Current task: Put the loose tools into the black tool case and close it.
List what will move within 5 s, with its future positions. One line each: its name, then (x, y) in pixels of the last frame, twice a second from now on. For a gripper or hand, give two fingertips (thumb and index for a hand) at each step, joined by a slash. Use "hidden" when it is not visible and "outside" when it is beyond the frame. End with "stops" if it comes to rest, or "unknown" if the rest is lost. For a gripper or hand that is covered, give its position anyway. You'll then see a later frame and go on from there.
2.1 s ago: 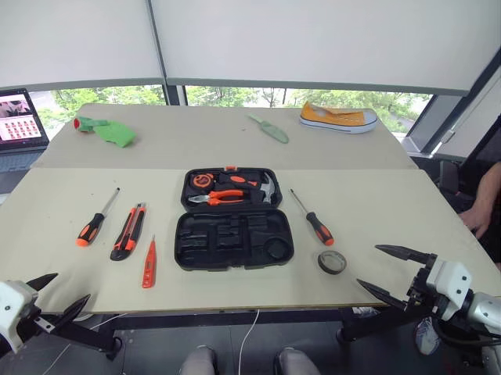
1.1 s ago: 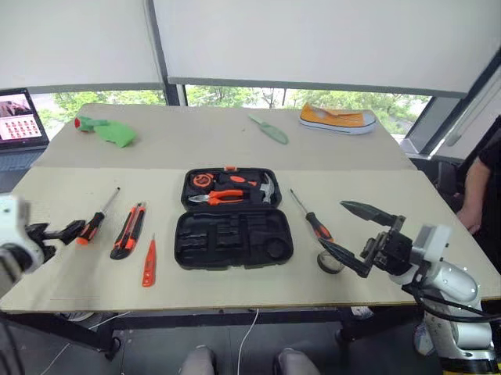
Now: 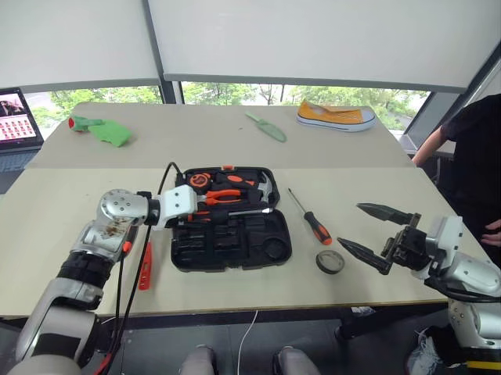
orange and black screwdriver: (315, 221) (315, 221) (315, 221) (315, 221) (315, 221) (315, 221) (314, 220) (318, 215) (291, 218) (264, 222) (249, 225)
clear plastic water bottle: hidden hidden (443, 144) (483, 160) (477, 167) (472, 162) hidden hidden hidden hidden (480, 214)
left gripper: (213, 212)/(213, 220) (212, 214)/(212, 220) (223, 207)/(221, 210) (225, 217)/(224, 221) (216, 218)/(218, 227) (171, 222)/(183, 251) (182, 230)/(197, 261) (197, 228)/(213, 262) (181, 229)/(200, 260) (165, 231)/(186, 258) (156, 232)/(178, 257)
right gripper: (356, 205)/(337, 238) (352, 209)/(333, 242) (350, 214)/(330, 247) (354, 219)/(332, 247) (373, 227)/(347, 249) (395, 250)/(367, 263) (346, 216)/(325, 226) (330, 223)/(323, 228) (305, 222)/(300, 228) (280, 220)/(278, 228) (265, 215)/(265, 226)
human hand on the left: outside outside (465, 128)/(455, 128) (499, 132)/(496, 132) (497, 147)/(491, 152) (498, 154)/(485, 162) outside outside outside outside (499, 214)/(495, 221)

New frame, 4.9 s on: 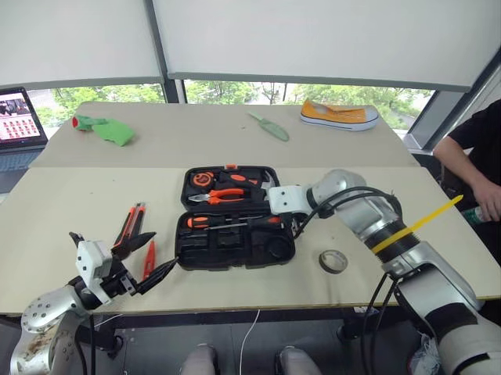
orange voltage tester pen: (149, 264) (149, 264) (149, 264) (149, 264) (149, 264) (149, 264) (149, 261) (157, 248) (197, 238) (213, 234) (213, 234)
clear plastic water bottle: (481, 214) (478, 212) (473, 203) hidden hidden hidden hidden hidden hidden hidden hidden
left gripper: (156, 232)/(179, 257) (155, 232)/(177, 257) (155, 235)/(177, 260) (129, 243)/(156, 263) (30, 298)/(67, 304) (99, 269)/(129, 267) (144, 265)/(155, 263) (151, 250)/(159, 253) (190, 236)/(193, 243) (207, 230)/(207, 237) (213, 229)/(212, 235)
right gripper: (265, 220)/(265, 227) (265, 198)/(265, 220) (243, 222)/(243, 227) (246, 220)/(245, 225) (305, 220)/(301, 256) (295, 209)/(294, 251) (291, 211)/(291, 256) (295, 215)/(296, 259) (305, 217)/(301, 259) (309, 218)/(304, 260) (310, 221)/(304, 262)
human hand on the left: (499, 214)/(495, 220) (499, 215)/(496, 222) (499, 202)/(498, 209) (498, 112)/(499, 125) (407, 153)/(401, 152) outside outside (443, 154)/(429, 160) (465, 163)/(446, 166) (471, 168)/(451, 167) (470, 169)/(451, 168)
human hand on the right: outside outside outside outside (442, 181)/(436, 187) (446, 189)/(438, 192) (451, 174)/(435, 182) (452, 173)/(439, 180) (466, 168)/(451, 175) (478, 174)/(463, 184) outside

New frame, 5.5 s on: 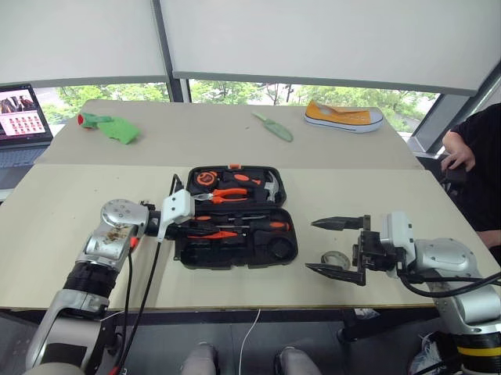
orange and black utility knife: (129, 232) (129, 232) (129, 232) (129, 232) (132, 230) (135, 228) (130, 230) (172, 213) (215, 235) (220, 244) (225, 252)
left gripper: (219, 229)/(218, 233) (219, 229)/(217, 233) (220, 229)/(218, 233) (221, 229)/(219, 233) (145, 239)/(160, 241) (59, 252)/(95, 251) (124, 230)/(151, 229) (166, 209)/(177, 220) (210, 228)/(216, 241) (220, 233)/(222, 241) (229, 238)/(228, 241)
right gripper: (311, 223)/(305, 264) (312, 226)/(306, 266) (313, 228)/(306, 267) (313, 230)/(306, 269) (314, 225)/(306, 266) (314, 223)/(307, 266) (308, 223)/(302, 265) (320, 221)/(313, 262) (333, 224)/(324, 264) (335, 226)/(325, 265) (337, 227)/(325, 266)

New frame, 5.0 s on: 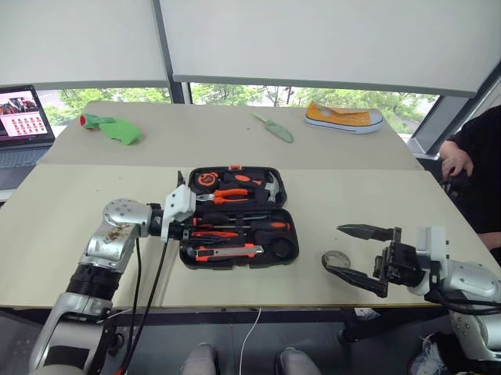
roll of black tape: (333, 262) (333, 262) (333, 262) (333, 262) (319, 253) (305, 244) (282, 235) (285, 246) (283, 248) stops
left gripper: (229, 238)/(228, 241) (236, 246)/(235, 250) (234, 250)/(233, 254) (200, 234)/(210, 271) (198, 240)/(210, 277) (197, 245)/(210, 282) (196, 249)/(206, 286) (196, 250)/(206, 286) (182, 235)/(195, 264) (163, 215)/(181, 236) (160, 212)/(164, 214)
right gripper: (337, 227)/(325, 266) (336, 232)/(325, 270) (337, 237)/(325, 273) (409, 277)/(385, 302) (365, 264)/(349, 283) (321, 251)/(312, 264) (276, 241)/(272, 249) (281, 249)/(278, 257) (288, 234)/(284, 246) (296, 215)/(291, 233) (302, 204)/(301, 207)

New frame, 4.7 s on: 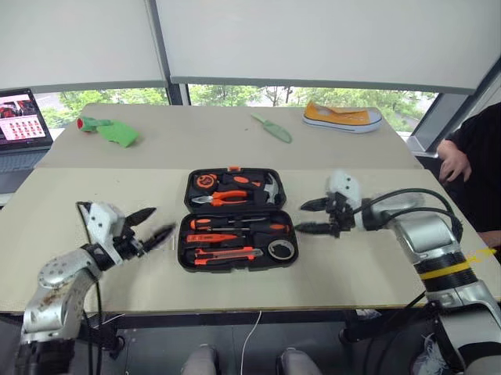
orange and black screwdriver: (222, 220) (222, 221) (230, 233) (231, 235) (228, 236) (228, 235) (228, 233) (229, 232) hidden hidden hidden
orange and black screwdriver: (253, 227) (253, 228) (261, 241) (261, 244) (259, 244) (258, 243) (259, 241) (259, 240) hidden hidden hidden
orange voltage tester pen: (211, 237) (211, 238) (218, 250) (218, 253) (216, 254) (215, 252) (216, 251) (216, 250) hidden hidden hidden
orange and black utility knife: (223, 255) (223, 256) (230, 269) (230, 273) (228, 273) (227, 272) (228, 270) (229, 270) hidden hidden hidden
roll of black tape: (280, 250) (280, 250) (290, 265) (291, 269) (289, 269) (287, 268) (289, 265) (290, 264) hidden hidden hidden
black tool case: (236, 220) (235, 221) (244, 232) (244, 235) (242, 236) (241, 235) (241, 226) (243, 234) (246, 255) (241, 247) (239, 235)
left gripper: (156, 208)/(175, 225) (173, 214)/(176, 217) (191, 224)/(192, 227) (196, 219)/(197, 223) (200, 210)/(201, 214) (200, 206)/(200, 210) (189, 202)/(192, 207) (165, 210)/(176, 220) (158, 218)/(172, 230) (186, 213)/(187, 217) (179, 199)/(181, 202)
right gripper: (300, 207)/(294, 227) (293, 209)/(292, 213) (296, 228)/(296, 232) (290, 221)/(290, 226) (280, 207)/(281, 212) (280, 205)/(281, 209) (290, 201)/(289, 205) (304, 209)/(301, 220) (315, 253)/(310, 268) (299, 273)/(298, 277) (295, 246)/(294, 250)
human hand on the left: (467, 180)/(449, 181) (469, 170)/(452, 168) (476, 171)/(458, 171) (473, 169)/(457, 170) (469, 166)/(456, 168) (468, 170)/(457, 170) (470, 170)/(454, 170) (468, 171)/(451, 172) (460, 177)/(445, 177) (458, 179)/(442, 179) (466, 182)/(449, 181)

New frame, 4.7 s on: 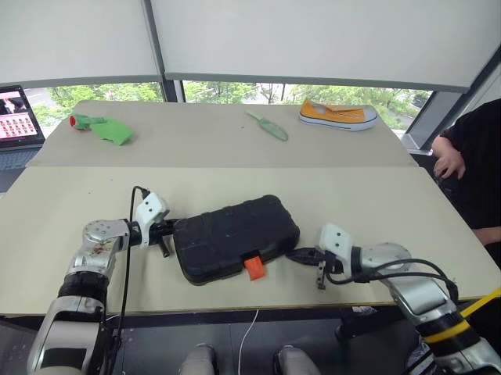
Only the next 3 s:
left gripper: (186, 221)/(187, 225) (175, 184)/(176, 187) (245, 216)/(245, 220) (234, 213)/(234, 216) (233, 214)/(233, 217) (241, 220)/(241, 223) (232, 218)/(236, 228)
right gripper: (287, 252)/(286, 256) (301, 242)/(300, 245) (276, 254)/(276, 257) (261, 257)/(260, 260) (256, 256)/(256, 260) (252, 237)/(251, 241) (276, 255)/(275, 258)
human hand on the left: (460, 178)/(442, 177) (470, 184)/(453, 184) (461, 180)/(444, 180) (456, 180)/(438, 179) (454, 180)/(436, 179) (453, 200)/(438, 193) (471, 222)/(459, 222)
human hand on the right: outside outside outside outside outside (480, 301)/(495, 316) (477, 312)/(488, 338)

